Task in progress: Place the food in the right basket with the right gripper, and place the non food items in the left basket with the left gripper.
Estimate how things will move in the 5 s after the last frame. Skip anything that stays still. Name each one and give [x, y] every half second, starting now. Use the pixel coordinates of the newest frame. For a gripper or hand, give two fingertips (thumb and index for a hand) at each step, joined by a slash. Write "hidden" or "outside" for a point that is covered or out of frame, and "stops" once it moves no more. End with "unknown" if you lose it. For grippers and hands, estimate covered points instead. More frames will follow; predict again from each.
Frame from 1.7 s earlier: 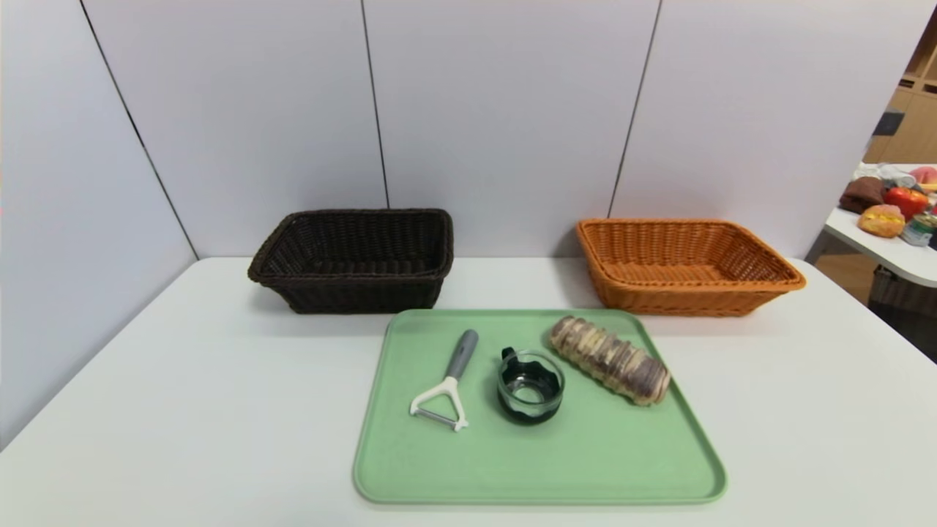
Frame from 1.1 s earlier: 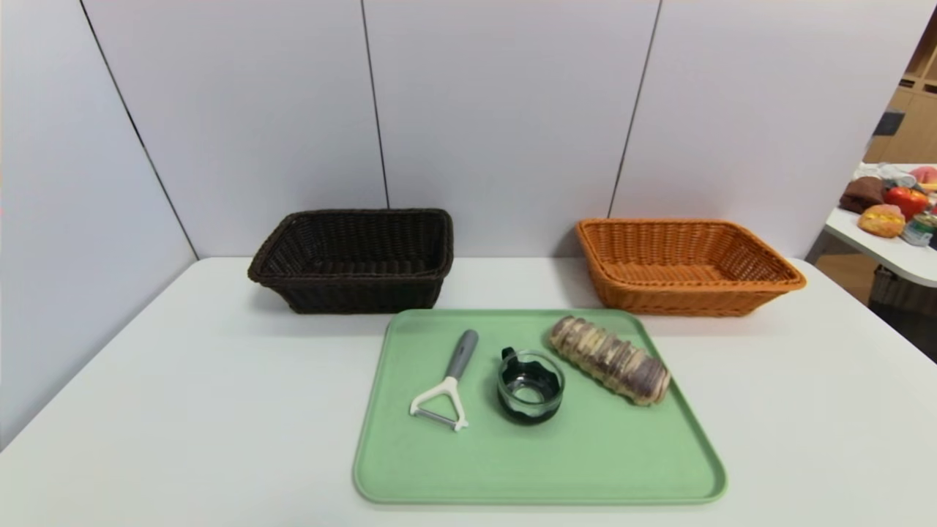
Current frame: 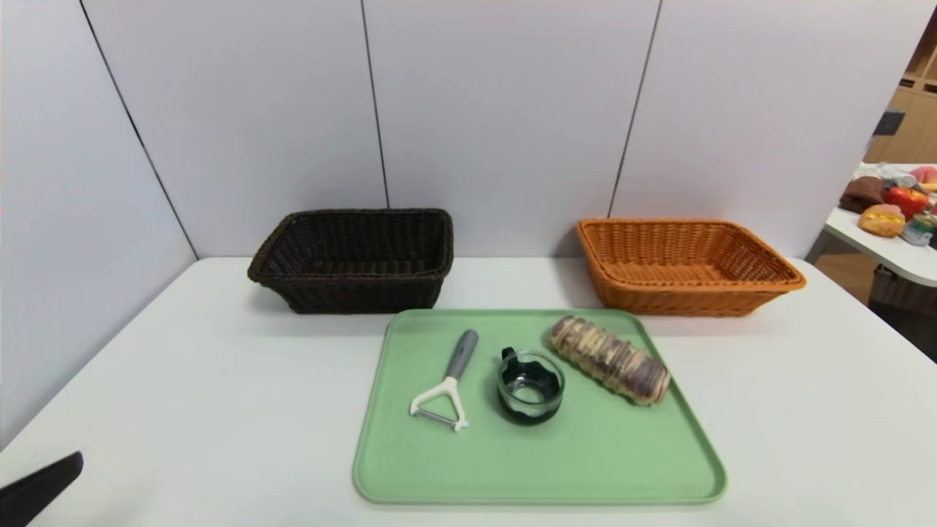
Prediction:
human hand: outside outside outside outside outside [930, 139]/[921, 132] [919, 145]/[907, 139] [899, 155]/[882, 153] [886, 159]/[867, 155] stops
robot's left gripper: outside/[64, 469] [83, 319]/[168, 336] [252, 300]/[319, 326] [369, 317]/[437, 343] [386, 325]/[458, 337] [396, 320]/[469, 330] [411, 326]/[480, 336] [412, 342]/[479, 354] [413, 347]/[479, 360] [413, 349]/[479, 361] [425, 354]/[468, 362]
robot's right gripper: outside [879, 410]/outside [797, 398]/[872, 380] [760, 410]/[825, 389] [758, 417]/[823, 396] [759, 413]/[825, 392] [760, 414]/[826, 393] [761, 414]/[827, 393] [763, 415]/[830, 394] stops

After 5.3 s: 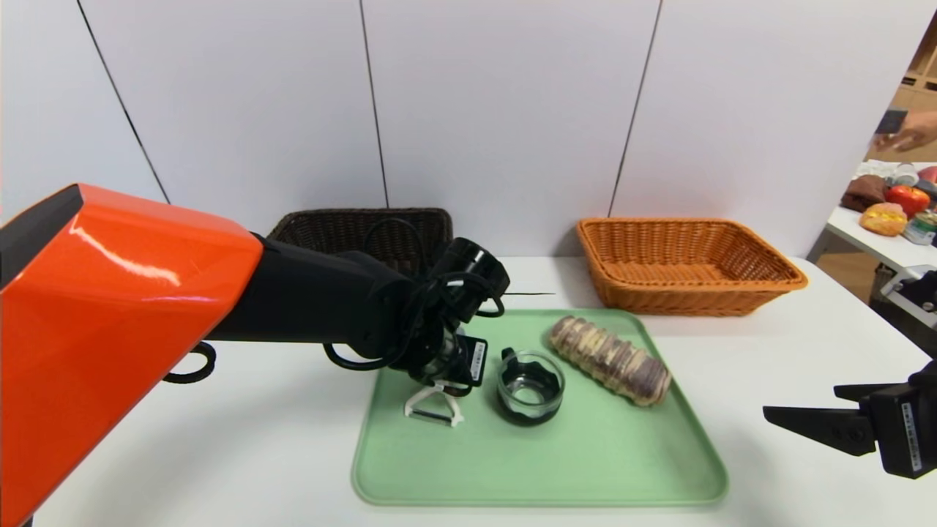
peeler with grey handle: [441, 379] [437, 371] [396, 303] [347, 250] [336, 228] [332, 216] [342, 227] [349, 239] [360, 260] stops
human hand: [893, 151]/[871, 148] [915, 166]/[883, 160] [920, 168]/[894, 167] [927, 168]/[907, 169] [923, 171]/[903, 170] [908, 184]/[886, 184] [916, 184]/[893, 181] [923, 184]/[904, 181] [920, 169]/[902, 168] [895, 157]/[874, 157] [924, 157]/[908, 151]
robot's left gripper: [439, 359]/[455, 363] [442, 351]/[452, 353] [415, 277]/[426, 281] [364, 225]/[372, 230] [358, 212]/[363, 220] [349, 205]/[351, 214] [359, 217]/[361, 225] [362, 228]/[365, 236] [360, 217]/[369, 244] [362, 196]/[387, 229] [367, 201]/[409, 220]
robot's right gripper: [770, 416]/[837, 394] [773, 419]/[840, 397] [774, 416]/[842, 394] [773, 418]/[840, 396] [772, 427]/[839, 406] [773, 438]/[841, 417] [773, 438]/[840, 417] [773, 437]/[841, 416] [773, 440]/[841, 418] [774, 439]/[842, 418] [783, 435]/[853, 416]

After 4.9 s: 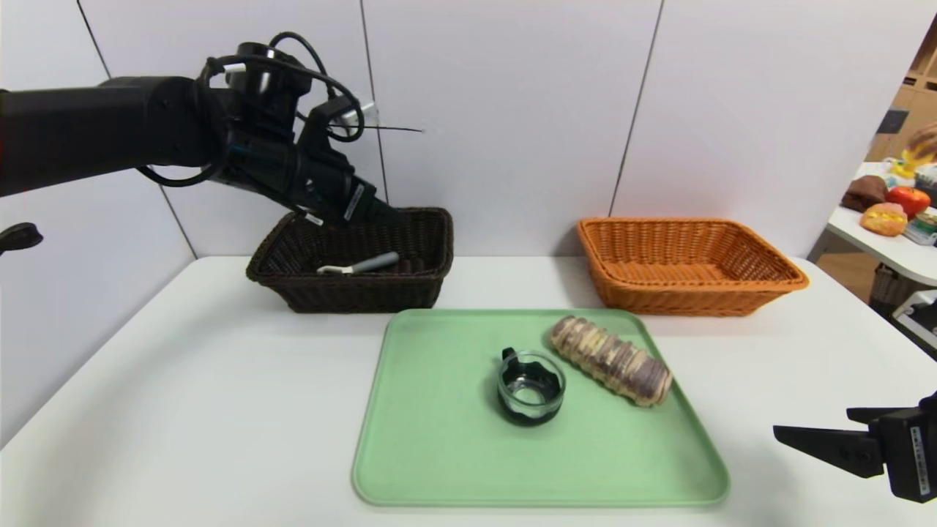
glass cup with black handle: [530, 386] [530, 386] [530, 386] [530, 386] [530, 386] [530, 386] [529, 389] [528, 392] [527, 395] [522, 375] [454, 294]
human hand: [924, 157]/[908, 151] outside [902, 179]/[870, 167] [889, 193]/[859, 186] [909, 193]/[883, 189] [903, 203]/[874, 194] outside outside outside outside outside
robot's left gripper: [368, 195]/[408, 217] [343, 249]/[404, 258] [357, 331]/[439, 341] [391, 369]/[478, 381] [435, 362]/[522, 372] [447, 377]/[530, 381] [454, 380]/[534, 383] [465, 383]/[521, 386] [492, 386]/[495, 386] [488, 365]/[492, 366] [429, 283]/[433, 283]
robot's right gripper: [781, 436]/[850, 417] [785, 426]/[855, 407] [788, 437]/[857, 417] [790, 444]/[859, 423] [789, 446]/[859, 425] [789, 451]/[859, 430] stops

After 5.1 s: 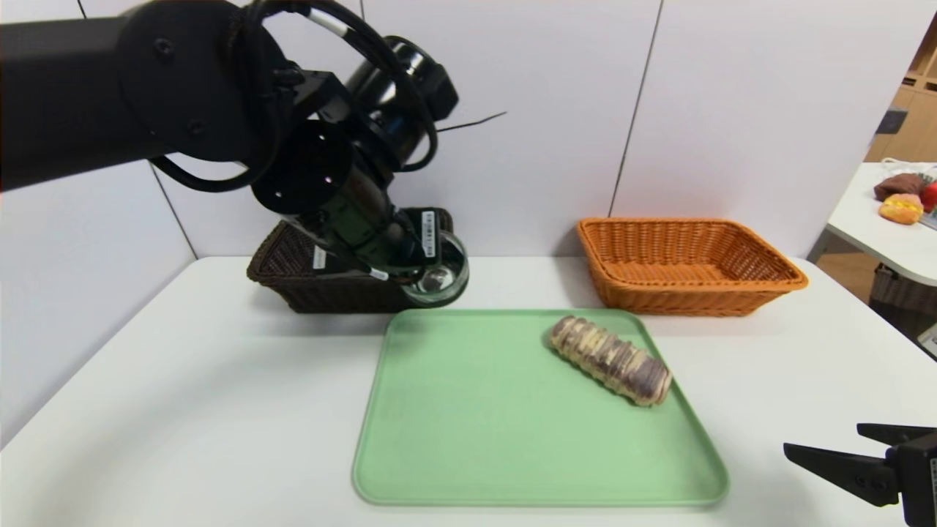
glass cup with black handle: [432, 269] [376, 216] [346, 211] [334, 234] [328, 250] [318, 256] [318, 256] hidden hidden hidden hidden
robot's left gripper: [399, 263]/[403, 263] [337, 199]/[340, 199] [322, 208]/[325, 208] [311, 228]/[313, 229] [303, 237]/[323, 238] [285, 219]/[330, 221] [274, 185]/[338, 191] [286, 280]/[365, 287] [352, 340]/[433, 352] [385, 344]/[462, 366] [383, 350]/[460, 374]
robot's right gripper: [791, 454]/[861, 433] [790, 454]/[860, 432] [791, 460]/[861, 439] [791, 461]/[860, 440] [792, 462]/[862, 441] [794, 458]/[865, 438] [796, 454]/[867, 434] [798, 446]/[869, 426] [772, 414]/[835, 389] [677, 364]/[731, 331] [620, 357]/[676, 326]

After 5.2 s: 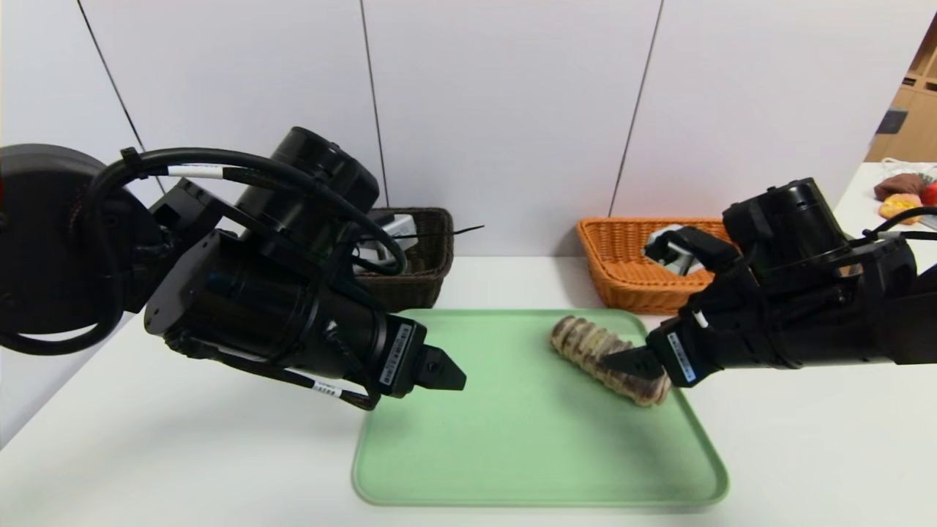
striped bread roll: [611, 360] [611, 360] [611, 360] [610, 361] [609, 360] [613, 335] [632, 275] [712, 231] [735, 228] [724, 230] [708, 230]
robot's right gripper: [613, 362]/[668, 327] [610, 369]/[664, 331] [594, 363]/[645, 328] [586, 380]/[634, 345] [596, 374]/[622, 355] [606, 347]/[611, 343] [631, 279]/[636, 276] [715, 234]/[721, 231] [738, 229]/[743, 226] [725, 238]/[728, 234] [711, 226]/[713, 221]

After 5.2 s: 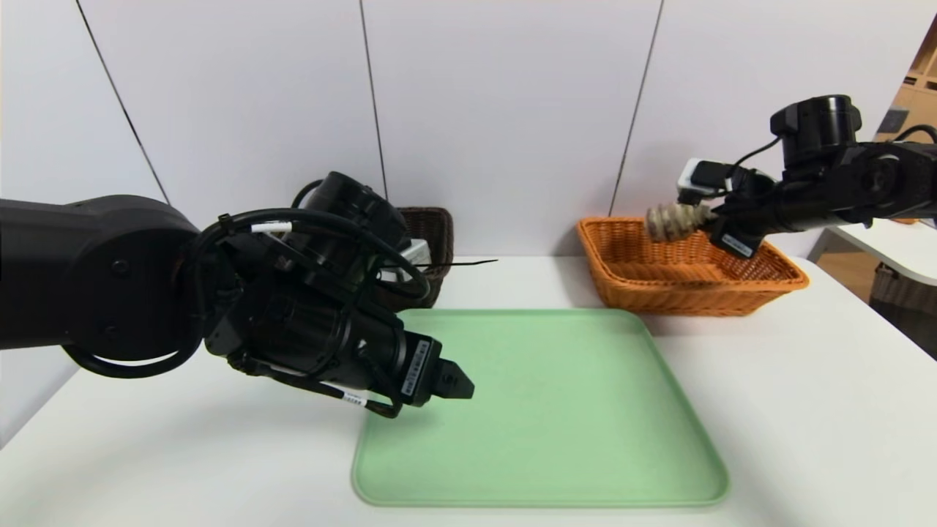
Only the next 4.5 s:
striped bread roll: [701, 230] [679, 251] [669, 262] [675, 244] [667, 259] [662, 268] stops
robot's left gripper: [395, 361]/[468, 384] [392, 362]/[464, 383] [392, 364]/[464, 385] [392, 364]/[464, 385] [392, 364]/[464, 385] [392, 362]/[464, 383] [368, 335]/[441, 349] [286, 295]/[367, 301] [164, 318]/[260, 322] [44, 407]/[157, 415]
robot's right gripper: [703, 226]/[706, 222] [680, 250]/[681, 246] [670, 267]/[678, 246] [673, 251]/[690, 212] [675, 249]/[695, 204] [677, 244]/[701, 196] [689, 234]/[729, 192] [709, 245]/[769, 220] [805, 310]/[887, 288] outside

